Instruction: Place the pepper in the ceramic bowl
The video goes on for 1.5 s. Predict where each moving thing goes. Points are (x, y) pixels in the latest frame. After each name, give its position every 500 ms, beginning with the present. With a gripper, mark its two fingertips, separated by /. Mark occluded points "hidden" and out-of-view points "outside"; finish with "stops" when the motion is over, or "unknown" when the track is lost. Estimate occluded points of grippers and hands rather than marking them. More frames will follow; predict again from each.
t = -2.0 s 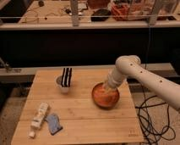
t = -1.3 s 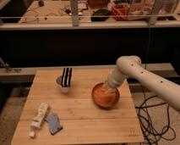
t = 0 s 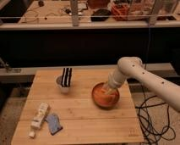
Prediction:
robot's right gripper: (106, 96)/(104, 87) (107, 97)/(103, 86) (107, 99)/(103, 85) (108, 100)/(103, 83)

